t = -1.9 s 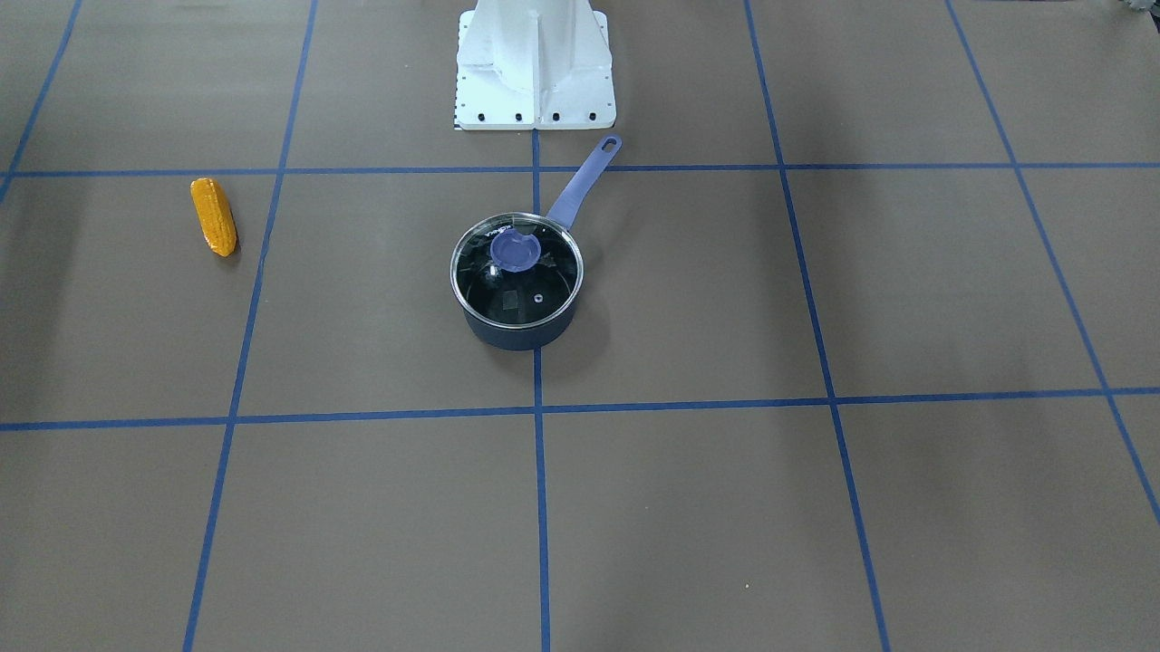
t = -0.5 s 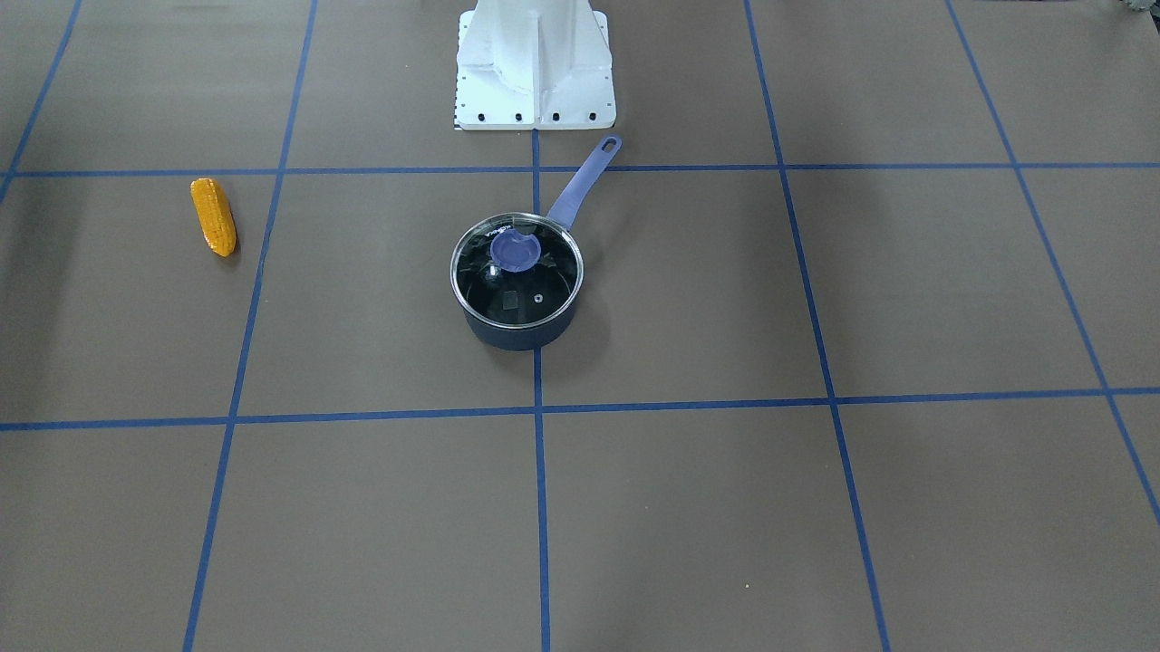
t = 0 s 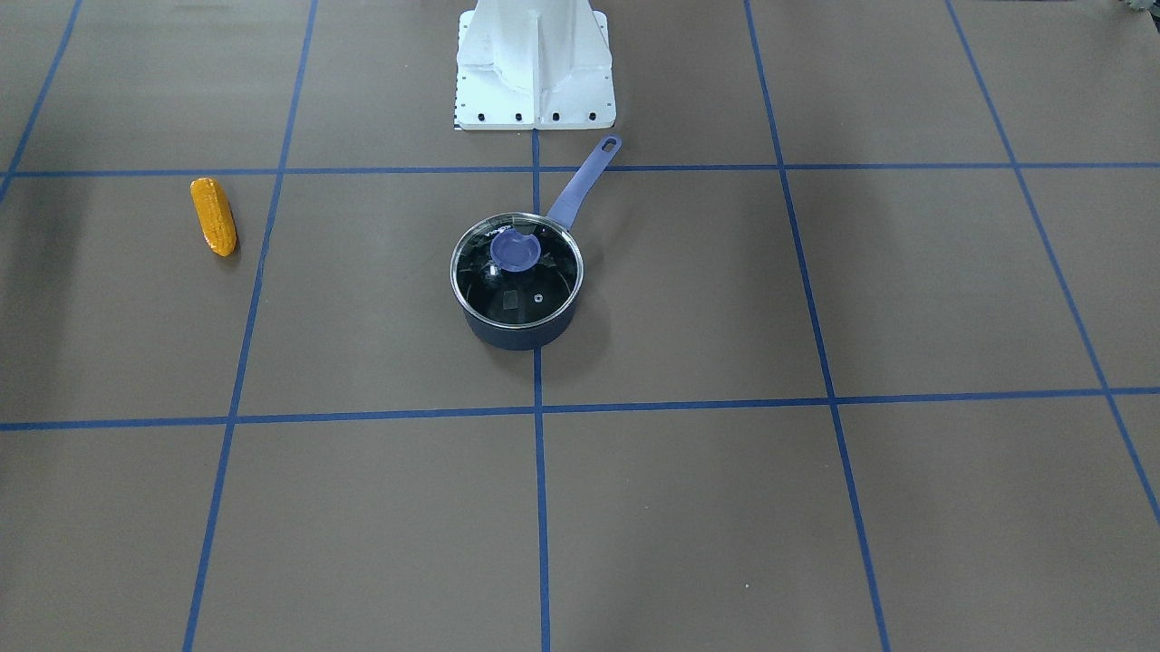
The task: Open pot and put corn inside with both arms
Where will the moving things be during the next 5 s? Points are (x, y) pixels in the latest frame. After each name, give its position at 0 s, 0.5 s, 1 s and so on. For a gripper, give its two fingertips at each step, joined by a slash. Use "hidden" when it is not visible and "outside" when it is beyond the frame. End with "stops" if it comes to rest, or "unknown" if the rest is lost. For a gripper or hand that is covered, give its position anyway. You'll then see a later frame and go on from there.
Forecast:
glass lid with blue knob: (517, 268) (517, 268) (517, 268) (517, 268) (517, 268) (517, 268) (518, 269) (520, 270) (531, 264) (547, 255) (653, 249)
robot's left gripper: outside (1142, 267)/(1059, 237) (891, 289)/(814, 270) (671, 250)/(596, 243) (574, 252)/(503, 250) (550, 250)/(481, 247) (551, 253)/(483, 250) (551, 266)/(487, 263) (540, 264)/(492, 261) (563, 248)/(514, 241) (734, 254)/(683, 239)

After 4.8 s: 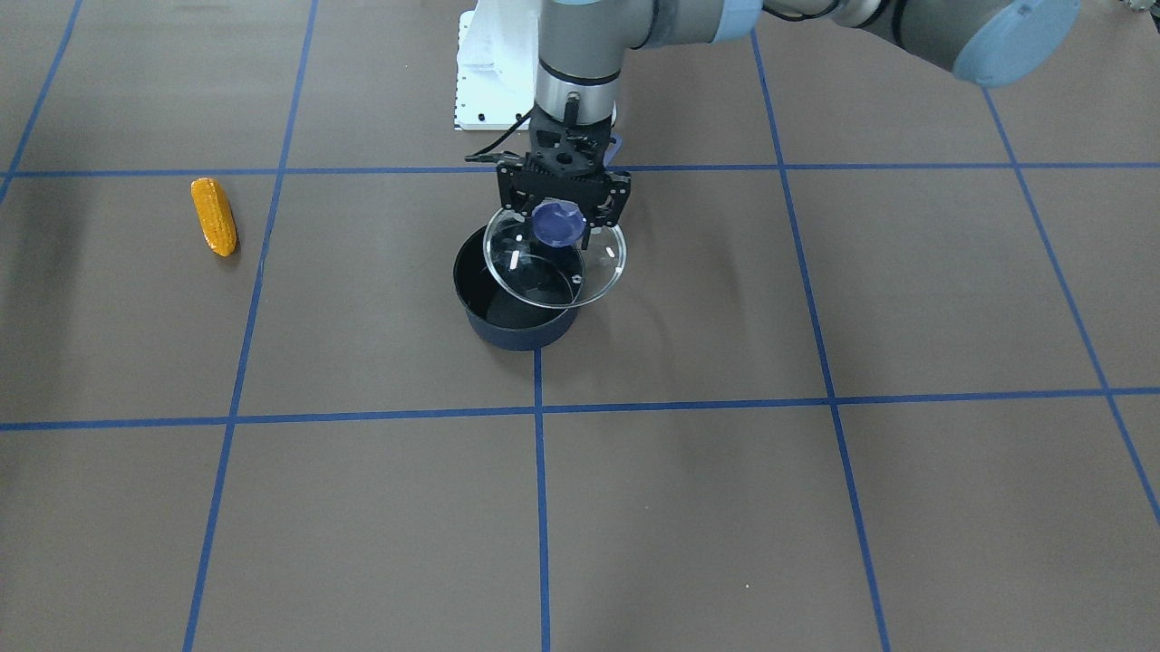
glass lid with blue knob: (555, 250) (754, 248) (935, 248) (950, 261) (966, 274) (974, 284) stops
robot's left gripper: (635, 251)/(585, 239) (845, 261)/(794, 242) (968, 252)/(921, 229) (999, 275)/(958, 252) (1005, 285)/(965, 263) (1004, 291)/(965, 269) (1018, 293)/(962, 261) outside/(1097, 265) outside outside outside
robot's right gripper: outside outside outside outside outside outside outside outside outside (128, 247)/(50, 258) (214, 218)/(143, 233)

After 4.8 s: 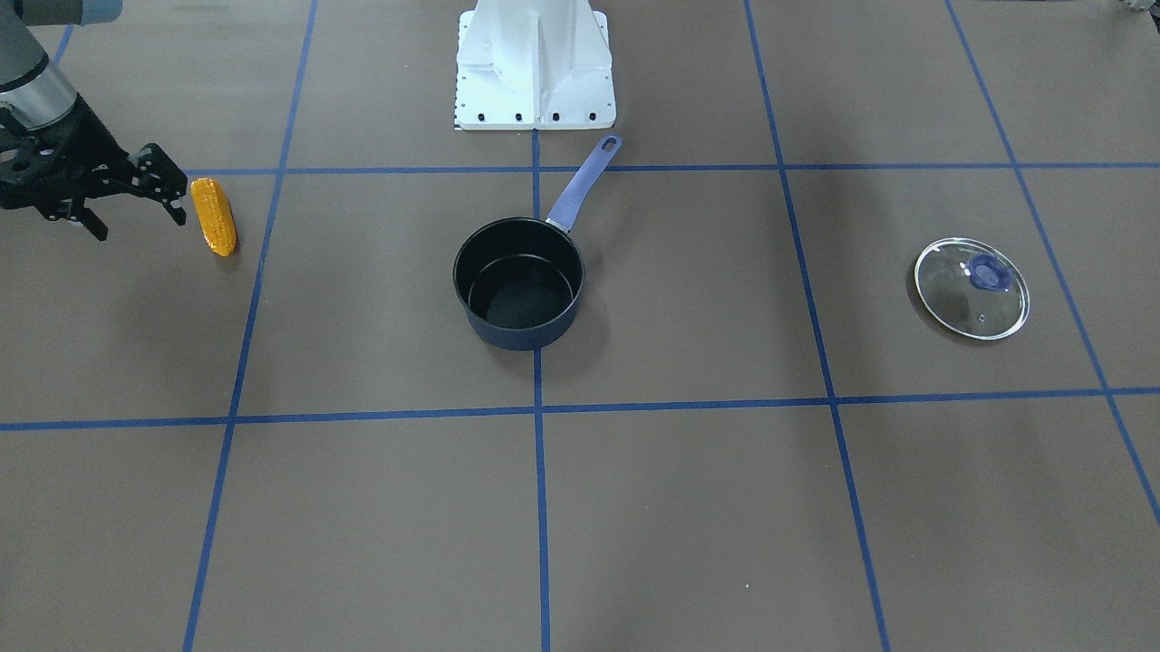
yellow corn cob: (214, 216) (214, 216) (214, 216) (225, 218) (246, 222) (274, 228) (357, 246) (440, 263) (514, 279) (520, 281) (526, 283)
robot's right gripper: (183, 226)/(109, 240) (233, 214)/(164, 229) (240, 218)/(179, 232) (238, 225)/(202, 235) (257, 215)/(233, 223) (311, 255)/(287, 264) (403, 275)/(378, 284) (506, 282)/(480, 292) (540, 288)/(513, 296) (545, 289)/(487, 305) (428, 360)/(349, 378)

